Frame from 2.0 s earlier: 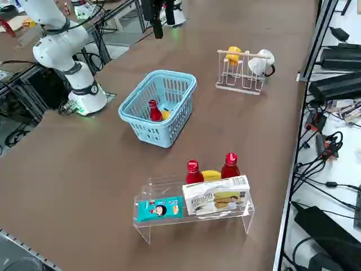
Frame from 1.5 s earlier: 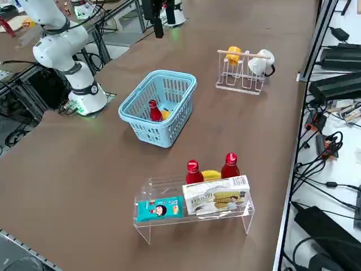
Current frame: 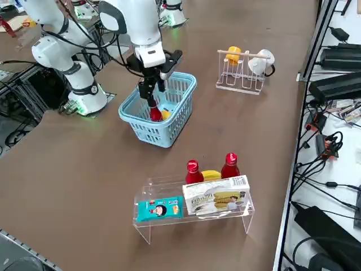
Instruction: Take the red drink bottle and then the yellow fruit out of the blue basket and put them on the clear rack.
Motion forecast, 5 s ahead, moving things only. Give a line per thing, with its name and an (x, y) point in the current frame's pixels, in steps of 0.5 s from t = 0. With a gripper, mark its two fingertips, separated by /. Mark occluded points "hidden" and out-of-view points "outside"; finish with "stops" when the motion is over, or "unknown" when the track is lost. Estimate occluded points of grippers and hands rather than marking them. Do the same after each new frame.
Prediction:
red Coca-Cola bottle: (156, 115) (156, 115) (156, 115) (156, 115) (156, 116) (156, 112) (155, 98) (155, 83) (150, 100) (146, 117) (146, 135)
gripper: (152, 106)/(162, 91) (150, 109)/(160, 96) (149, 112)/(158, 99) (149, 113)/(158, 102) (150, 113)/(157, 104) (152, 112)/(156, 106) (149, 92)/(154, 86) (146, 69)/(152, 63) (143, 75)/(148, 69) (136, 101)/(139, 93) (135, 126)/(137, 117)

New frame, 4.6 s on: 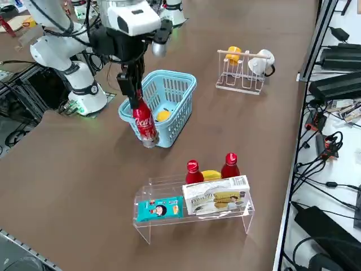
red Coca-Cola bottle: (144, 121) (146, 139) (148, 157) (150, 169) (150, 173) (150, 177) (150, 179) stops
gripper: (136, 107)/(139, 99) (136, 132)/(138, 123) (142, 148)/(142, 139) (142, 161)/(141, 151) (143, 168)/(142, 158) (143, 171)/(143, 161) (144, 174)/(143, 163) (145, 178)/(144, 155) (146, 158)/(148, 133) (143, 104)/(152, 81) (148, 77)/(160, 59)

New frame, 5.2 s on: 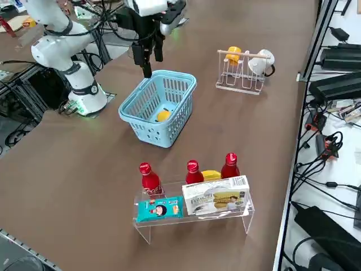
yellow lemon: (164, 116) (164, 116) (164, 116) (164, 116) (164, 116) (164, 116) (164, 116) (164, 116) (165, 116) (166, 103) (167, 90)
gripper: (148, 77)/(160, 61) (150, 84)/(160, 71) (150, 93)/(159, 80) (153, 104)/(161, 91) (156, 112)/(164, 100) (159, 117)/(167, 104) (161, 121)/(169, 108) (161, 123)/(169, 111) (163, 125)/(170, 113) (164, 119)/(172, 108) (162, 101)/(170, 89)

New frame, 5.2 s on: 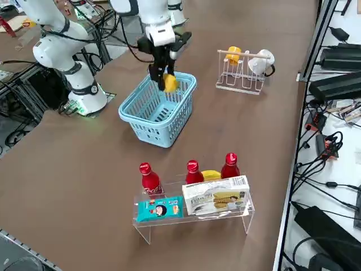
yellow lemon: (168, 83) (171, 102) (173, 121) (175, 139) (173, 153) (172, 167) (171, 174) (171, 176) (171, 178) (171, 180) (171, 182)
gripper: (162, 91)/(171, 79) (159, 98)/(168, 85) (166, 122)/(171, 109) (174, 149)/(175, 135) (174, 166)/(173, 153) (173, 177)/(171, 163) (172, 181)/(169, 168) (170, 184)/(168, 170) (171, 184)/(168, 170) (171, 184)/(168, 168) (174, 183)/(171, 167)

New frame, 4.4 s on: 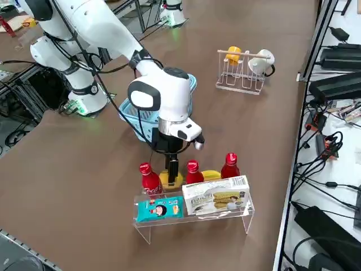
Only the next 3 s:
gripper: (171, 184)/(168, 168) (173, 184)/(170, 168) (177, 170)/(176, 153) (181, 132)/(186, 114) (170, 76)/(181, 61) (150, 38)/(164, 26) (149, 29)/(164, 15)

